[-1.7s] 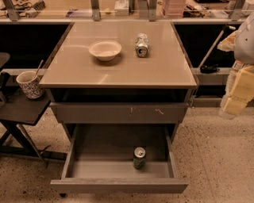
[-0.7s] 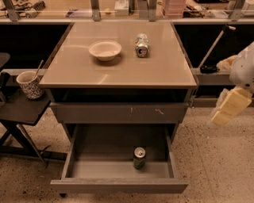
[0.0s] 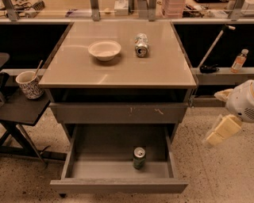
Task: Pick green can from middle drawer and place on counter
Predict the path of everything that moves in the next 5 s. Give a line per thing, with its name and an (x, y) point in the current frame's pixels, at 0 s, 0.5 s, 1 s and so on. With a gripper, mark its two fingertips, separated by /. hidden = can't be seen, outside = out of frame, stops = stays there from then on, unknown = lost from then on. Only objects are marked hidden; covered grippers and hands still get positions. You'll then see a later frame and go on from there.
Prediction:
robot gripper: (205, 144)/(215, 95) (202, 145)/(214, 97) (177, 150)/(192, 107) (139, 151)/(159, 115) (121, 148)/(143, 114) (111, 156)/(135, 122) (106, 162)/(133, 130) (106, 163)/(134, 132) (111, 163)/(139, 137) (117, 162)/(144, 142) (119, 162)/(147, 144)

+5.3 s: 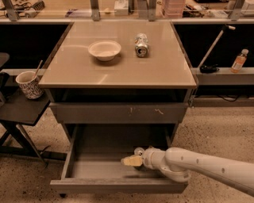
green can: (139, 158) (139, 158) (139, 158) (143, 151) (148, 144) (155, 130) (168, 101) (169, 94) (170, 74) (171, 45) (164, 41)
robot gripper: (122, 161)/(150, 147) (124, 160)/(149, 148) (128, 156)/(140, 150) (132, 149)/(145, 142) (136, 142)/(150, 133) (143, 126)/(159, 118) (155, 94)/(173, 88) (155, 86)/(175, 80) (156, 67)/(174, 61) (157, 38)/(172, 33) (152, 34)/(163, 27)

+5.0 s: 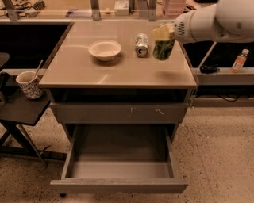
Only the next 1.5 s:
green can: (164, 41) (152, 49) (146, 51) (146, 51)
robot gripper: (152, 34)/(163, 27) (139, 42)/(147, 34) (134, 44)/(141, 36) (133, 45)/(142, 36)

